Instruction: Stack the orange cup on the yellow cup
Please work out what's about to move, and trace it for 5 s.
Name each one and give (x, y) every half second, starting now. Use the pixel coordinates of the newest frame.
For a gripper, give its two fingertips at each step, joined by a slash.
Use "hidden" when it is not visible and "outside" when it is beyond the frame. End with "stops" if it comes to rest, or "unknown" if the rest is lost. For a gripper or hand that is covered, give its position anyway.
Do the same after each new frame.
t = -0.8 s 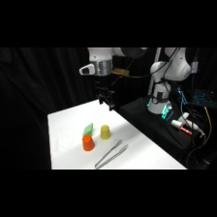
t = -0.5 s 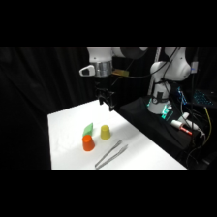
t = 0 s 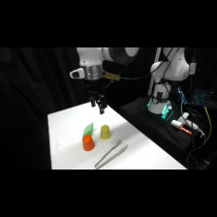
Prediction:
orange cup: (88, 143) (88, 143) (88, 143) (88, 143) (88, 143) (88, 143) (88, 143) (87, 142) (87, 140) (89, 133) (94, 127)
gripper: (94, 106)/(102, 113) (86, 112)/(93, 120) (81, 120)/(88, 129) (84, 130)/(91, 139) (85, 134)/(92, 143) (84, 133)/(91, 142) (84, 134)/(90, 143) (84, 137)/(89, 143) (85, 135)/(90, 141) (85, 126)/(90, 133) (90, 121)/(96, 127)

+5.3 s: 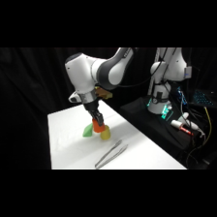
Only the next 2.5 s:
orange cup: (98, 125) (105, 125) (105, 125) (106, 125) (106, 125) (106, 130)
gripper: (95, 119)/(101, 125) (101, 119)/(107, 125) (102, 120)/(108, 126) (103, 119)/(108, 125) (104, 118)/(109, 124) (104, 118)/(111, 125)

